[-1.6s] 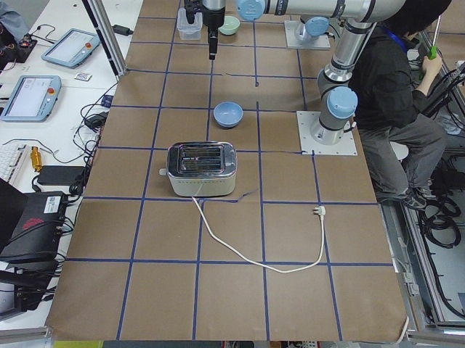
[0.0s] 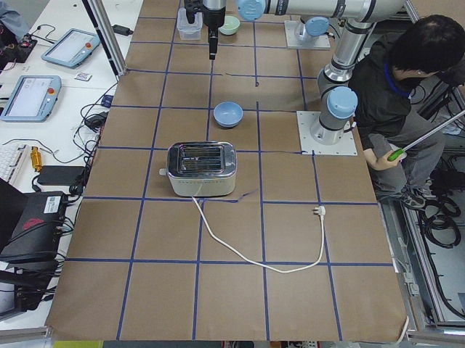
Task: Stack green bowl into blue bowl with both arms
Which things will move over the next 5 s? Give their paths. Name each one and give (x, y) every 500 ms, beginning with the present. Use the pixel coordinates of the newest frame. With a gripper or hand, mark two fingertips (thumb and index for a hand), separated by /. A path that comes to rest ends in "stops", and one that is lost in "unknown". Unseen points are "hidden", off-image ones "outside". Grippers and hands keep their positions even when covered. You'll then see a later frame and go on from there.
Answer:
green-handled reacher tool: (434, 130) (439, 132) (443, 133) (444, 130) (446, 127) (447, 125) hidden hidden hidden hidden (447, 136)
hand on the left: (396, 152)/(405, 154) (400, 145)/(409, 149) (404, 138)/(413, 144) (422, 127)/(429, 135) (440, 116)/(446, 126) (454, 107)/(459, 118) outside outside outside outside (426, 139)/(434, 144)
hand on the right: outside outside outside outside outside outside outside outside (402, 141)/(403, 148) (409, 140)/(410, 147) (447, 135)/(452, 140)
robot's left gripper: (213, 61)/(213, 48) (214, 62)/(213, 48) (214, 62)/(213, 48) (214, 61)/(213, 47) (213, 61)/(213, 47) (213, 61)/(213, 47) (214, 61)/(213, 47) (214, 61)/(213, 48) (220, 80)/(220, 66) (230, 118)/(229, 103) (232, 132)/(231, 118)

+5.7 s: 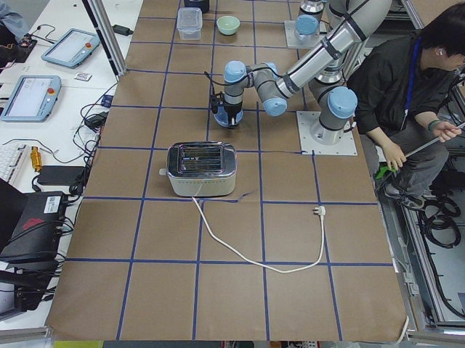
blue bowl: (229, 115) (222, 95) (215, 75) (213, 69) stops
green bowl: (228, 25) (228, 25) (228, 25) hidden hidden hidden hidden hidden (205, 36) (208, 44) (213, 56)
green-handled reacher tool: (425, 146) (423, 156) (421, 167) (419, 171) (418, 172) (417, 173) (414, 176) (411, 178) (413, 179) (411, 181) (408, 182)
hand on the left: (405, 159)/(401, 167) (404, 167)/(400, 174) (403, 174)/(399, 181) (403, 177)/(399, 184) (403, 178)/(399, 186) (404, 179)/(400, 187) (404, 180)/(401, 188) stops
hand on the right: (457, 128)/(461, 133) (433, 147)/(434, 154) (408, 166)/(408, 176) (403, 172)/(401, 183) (405, 172)/(402, 184) (407, 173)/(402, 185) (408, 174)/(404, 185) stops
robot's left gripper: (232, 130)/(231, 127) (222, 118)/(222, 117) (214, 86)/(214, 85) (215, 79)/(215, 78) (217, 79)/(217, 78) (209, 76)/(208, 66) (201, 72)/(203, 58) (211, 58)/(214, 44) stops
robot's right gripper: outside (227, 6)/outside (225, 18)/(228, 11) (225, 24)/(227, 17) (226, 27)/(228, 22) (227, 26)/(227, 25) (222, 17)/(222, 17) (212, 11)/(212, 10) (207, 24)/(207, 24) (212, 44)/(212, 43) (216, 57)/(216, 56)

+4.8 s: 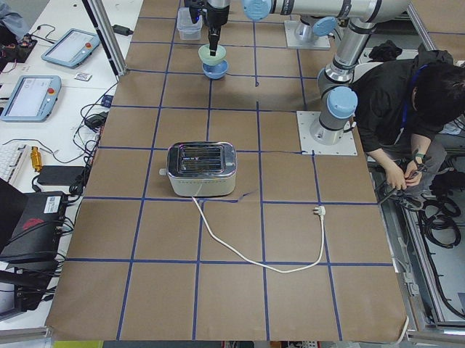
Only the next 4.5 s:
hand on the left: (405, 181)/(404, 189) (406, 181)/(406, 189) (407, 181)/(409, 189) (407, 181)/(409, 189) (407, 181)/(408, 189) (405, 183)/(404, 190) (403, 186)/(399, 193) (401, 189)/(394, 195) (398, 190)/(391, 195) (396, 191)/(389, 195)
robot's right gripper: (214, 53)/(214, 53) (218, 59)/(218, 58) (217, 59)/(217, 58) (212, 56)/(213, 51) (203, 32)/(206, 24) (207, 2)/outside outside outside outside outside

